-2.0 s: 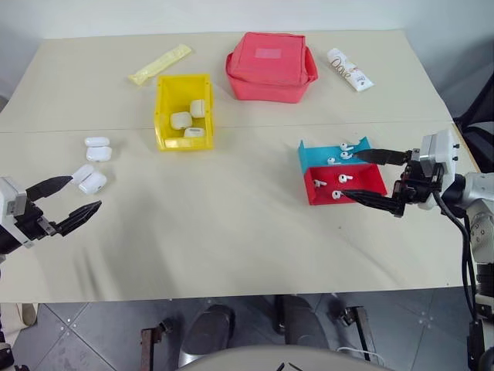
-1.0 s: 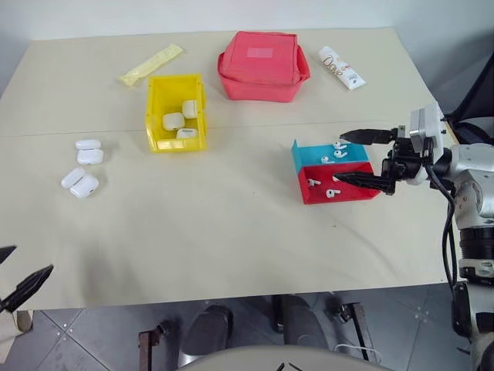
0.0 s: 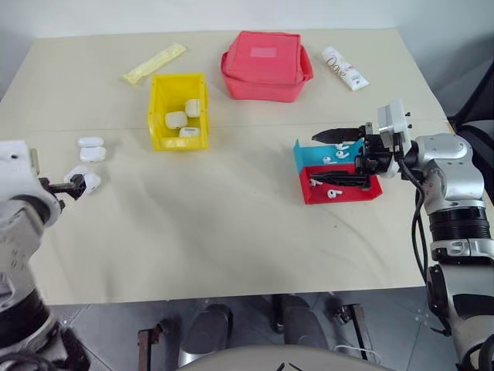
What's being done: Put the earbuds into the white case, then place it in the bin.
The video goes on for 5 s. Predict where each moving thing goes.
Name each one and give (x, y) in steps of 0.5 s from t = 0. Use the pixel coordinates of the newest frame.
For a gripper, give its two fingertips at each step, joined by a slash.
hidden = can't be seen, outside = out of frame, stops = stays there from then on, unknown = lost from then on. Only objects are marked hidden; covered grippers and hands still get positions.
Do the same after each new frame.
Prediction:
white earbud case: (83, 180) (80, 182) (83, 179) hidden (73, 179) (67, 180) hidden hidden hidden hidden hidden
left gripper: (35, 185)/(80, 186) (56, 175)/(93, 184) (63, 172)/(94, 183) (73, 168)/(103, 181) (59, 172)/(89, 185) (40, 175)/(71, 189) (50, 179)/(82, 182) (59, 184)/(91, 173) (60, 185)/(91, 171) (60, 185)/(88, 170) (61, 185)/(85, 172)
right gripper: (311, 138)/(308, 177) (312, 141)/(308, 179) (311, 149)/(310, 187) (313, 150)/(311, 187) (314, 150)/(313, 187) (315, 149)/(313, 186) (316, 150)/(314, 186) (317, 151)/(315, 188) (319, 152)/(317, 189) stops

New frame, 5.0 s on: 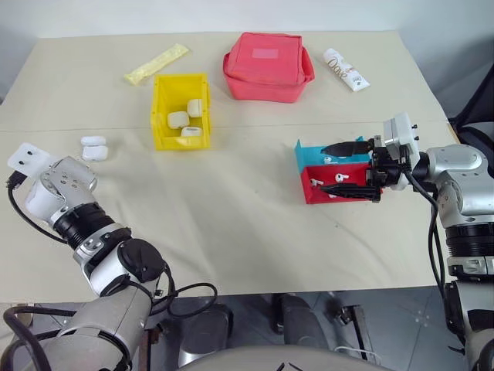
white earbud case: hidden (60, 154) (145, 137) (194, 156) (209, 187) (225, 217) (225, 217) (225, 217) (226, 216) (250, 206) (276, 194)
left gripper: (61, 185)/(85, 172) (50, 168)/(79, 160) (134, 137)/(163, 152) (186, 150)/(205, 175) (204, 177)/(212, 205) (223, 203)/(218, 236) (226, 204)/(216, 237) (225, 203)/(216, 234) (223, 204)/(221, 228) (251, 194)/(249, 225) (273, 182)/(283, 216)
right gripper: (320, 151)/(319, 188) (327, 147)/(323, 185) (336, 153)/(327, 191) (346, 160)/(332, 198) (355, 165)/(337, 204) (364, 171)/(342, 210) (365, 178)/(343, 214) (370, 176)/(346, 213) (371, 172)/(347, 209) (378, 168)/(353, 205) (384, 174)/(361, 209)

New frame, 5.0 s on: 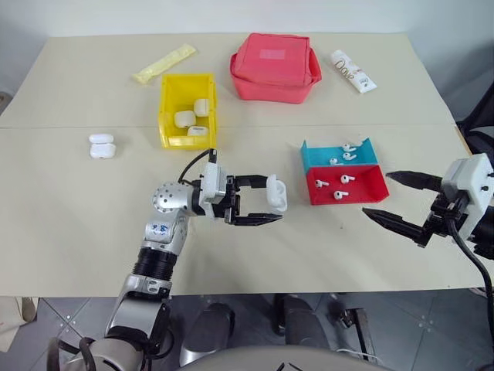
white earbud case: (276, 194) (268, 186) (260, 182) (256, 182) (255, 189) (253, 188) (252, 188) (252, 187) (259, 195) (276, 188) (276, 187)
white earbud: (340, 195) (343, 196) (343, 196) (341, 195) (338, 193) (338, 193) (338, 193) (338, 192) (321, 179) (285, 164) (279, 169)
left gripper: (273, 182)/(283, 216) (262, 174)/(276, 205) (254, 169)/(269, 202) (250, 169)/(267, 201) (248, 176)/(266, 207) (246, 176)/(264, 207) (245, 175)/(264, 206) (244, 175)/(263, 206) (253, 183)/(269, 214) (269, 176)/(285, 209) (269, 174)/(286, 209)
right gripper: (384, 174)/(361, 209) (412, 200)/(388, 230) (412, 202)/(391, 230) (367, 178)/(360, 199) (341, 179)/(340, 202) (337, 182)/(334, 203) (333, 184)/(332, 204) (333, 188)/(333, 199) (317, 174)/(316, 185) (280, 158)/(276, 170) (275, 163)/(271, 175)

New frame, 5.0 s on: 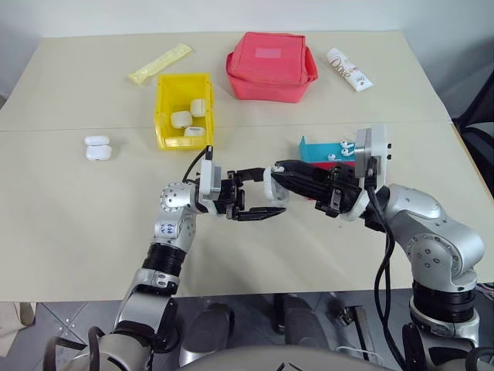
white earbud case: (276, 187) (276, 188) (273, 184) (268, 179) (239, 164) (245, 170) (245, 179) (240, 182) stops
white earbud: (279, 169) (280, 175) (278, 175) (272, 172) (242, 157) (248, 162) (247, 170) (241, 173) stops
left gripper: (269, 174)/(286, 209) (269, 176)/(287, 210) (266, 173)/(283, 207) (262, 167)/(277, 202) (232, 155)/(249, 184) (238, 160)/(256, 190) (237, 169)/(258, 198) (232, 172)/(255, 201) stops
right gripper: (275, 163)/(271, 175) (277, 169)/(272, 181) (298, 164)/(287, 185) (322, 156)/(303, 189) (433, 201)/(403, 223) (407, 149)/(380, 173) (365, 129)/(352, 145) (353, 136)/(342, 152) (346, 139)/(336, 154) (344, 141)/(334, 156) (345, 143)/(335, 158)

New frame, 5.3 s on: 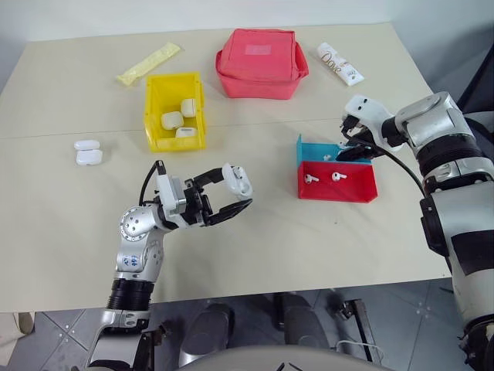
right gripper: (345, 145)/(336, 159) (346, 146)/(337, 160) (347, 146)/(339, 158) (346, 145)/(340, 156) (341, 142)/(334, 157) (343, 140)/(335, 155) (341, 136)/(332, 151) (341, 134)/(330, 149) (336, 136)/(324, 151) (328, 141)/(318, 156) (326, 147)/(317, 163)

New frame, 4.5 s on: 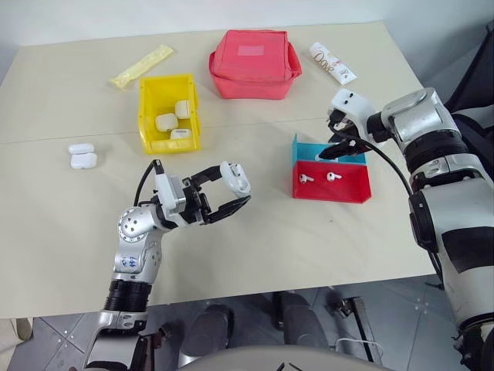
white earbud case: (235, 179) (235, 179) (235, 179) (236, 177) (237, 176) (238, 176) (238, 176) (238, 176) (238, 176) (247, 174) (265, 172)
white earbud: (236, 170) (236, 169) (236, 169) (237, 168) (238, 167) (239, 168) (239, 168) (239, 167) (240, 166) (249, 165) (268, 163)
white earbud: (320, 158) (320, 162) (320, 166) (321, 168) (321, 168) (321, 167) (321, 168) (321, 168) (320, 163) (310, 147) (294, 138)
red and blue tray: (331, 171) (332, 176) (333, 180) (333, 182) (333, 182) (333, 182) (333, 184) (334, 185) (335, 186) (337, 188) (341, 189)
left gripper: (227, 170)/(251, 196) (226, 170)/(251, 196) (226, 170)/(251, 196) (227, 168)/(251, 194) (228, 167)/(252, 192) (229, 168)/(253, 193) (229, 168)/(253, 192) (229, 167)/(253, 192) (230, 167)/(254, 192) (239, 165)/(262, 191) (258, 162)/(277, 191)
right gripper: (328, 141)/(318, 156) (326, 147)/(317, 163) (326, 151)/(320, 168) (329, 153)/(323, 170) (325, 153)/(320, 171) (326, 155)/(320, 172) (323, 156)/(316, 173) (322, 161)/(317, 174) (320, 159)/(317, 169) (309, 142)/(305, 153) (291, 134)/(286, 146)

